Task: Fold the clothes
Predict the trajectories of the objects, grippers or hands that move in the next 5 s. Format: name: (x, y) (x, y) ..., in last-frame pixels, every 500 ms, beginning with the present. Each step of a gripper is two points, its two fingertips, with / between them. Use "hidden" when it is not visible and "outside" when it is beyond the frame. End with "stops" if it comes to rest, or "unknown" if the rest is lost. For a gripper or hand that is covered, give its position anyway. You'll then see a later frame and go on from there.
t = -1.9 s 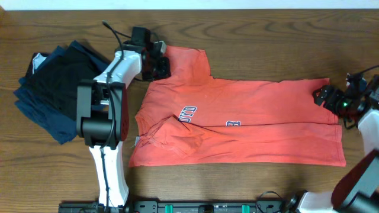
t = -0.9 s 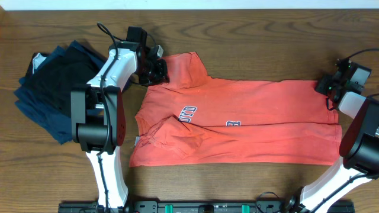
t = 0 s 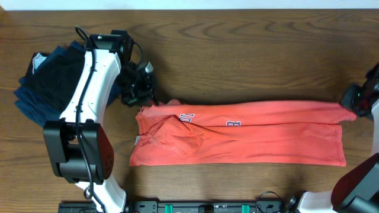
red t-shirt: (235, 134) (232, 141) (232, 140) (232, 140) (232, 140) (244, 138) (239, 137) (228, 137) (228, 137) (225, 135) (209, 129)
robot's left gripper: (156, 108)/(157, 107) (149, 132)/(151, 131) (145, 135)/(153, 133) (159, 121)/(167, 120) (164, 127)/(173, 126) (141, 111)/(153, 108) (141, 112)/(153, 109) (141, 112)/(153, 109) (139, 114)/(155, 109) (147, 124)/(170, 119) (179, 141)/(182, 140)
robot's right gripper: (353, 109)/(353, 109) (347, 127)/(353, 130) (339, 128)/(359, 140) (326, 138)/(348, 151) (332, 139)/(334, 140) (357, 118)/(357, 118) (300, 114)/(300, 114) (270, 117)/(272, 117) (261, 121)/(277, 119) (269, 115)/(286, 114) (269, 115)/(286, 114)

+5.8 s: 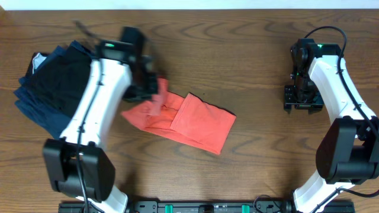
red t-shirt: (184, 120) (194, 123) (202, 127) (202, 127) (202, 127) (203, 127) (204, 127) (210, 128) (214, 128) (213, 130) (211, 133)
robot's left gripper: (153, 99)/(153, 98) (214, 125)/(215, 125) (216, 133)/(225, 137) (162, 78)/(179, 80) (156, 106)/(171, 104) (164, 119)/(181, 116) (168, 124)/(184, 122) (168, 123)/(182, 121) (169, 101)/(186, 99) (182, 109)/(198, 108) (173, 139)/(186, 136)
robot's right gripper: (290, 113)/(308, 113) (290, 113)/(308, 113) (289, 113)/(307, 113) (243, 105)/(256, 102) (203, 122)/(215, 113) (204, 125)/(215, 118) (232, 119)/(245, 117) (250, 124)/(264, 122) (240, 115)/(259, 114) (232, 123)/(243, 122) (241, 108)/(258, 106)

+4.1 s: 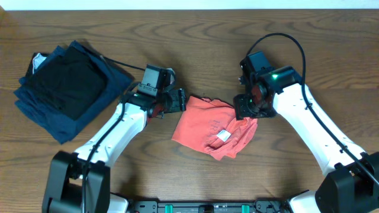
red t-shirt: (214, 128) (212, 130) (210, 133) (209, 135) (210, 136) (211, 138) (212, 141) (212, 144) (190, 122) (136, 63) (83, 71)
robot's left gripper: (171, 101)/(188, 100) (181, 113)/(196, 113) (172, 142)/(185, 137) (165, 104)/(184, 100) (177, 123)/(190, 121) (177, 146)/(181, 145) (173, 110)/(196, 107) (195, 112)/(214, 112) (208, 116)/(209, 116) (123, 53)/(124, 52) (44, 61)/(44, 60)
robot's right gripper: (236, 114)/(255, 113) (235, 132)/(246, 131) (245, 102)/(262, 100) (225, 133)/(238, 128) (224, 159)/(238, 154) (255, 114)/(272, 116) (253, 122)/(272, 123) stops

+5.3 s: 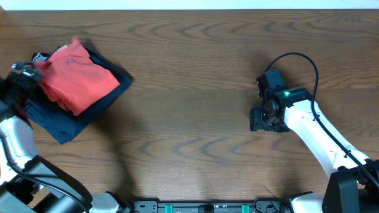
robot's left gripper: (19, 85)/(33, 65) (37, 68)/(48, 51) (147, 97)/(173, 98) (139, 123)/(168, 127) (116, 124)/(148, 125) (116, 124)/(148, 125) (116, 125)/(147, 125) (116, 125)/(147, 125) (116, 125)/(147, 125) (108, 131)/(139, 128) (103, 122)/(132, 118)
robot's right gripper: (253, 125)/(273, 126) (242, 115)/(270, 116) (235, 99)/(262, 99) (256, 100)/(286, 106) (269, 128)/(299, 134) (272, 141)/(303, 147) (286, 118)/(319, 123) (281, 118)/(314, 119) stops

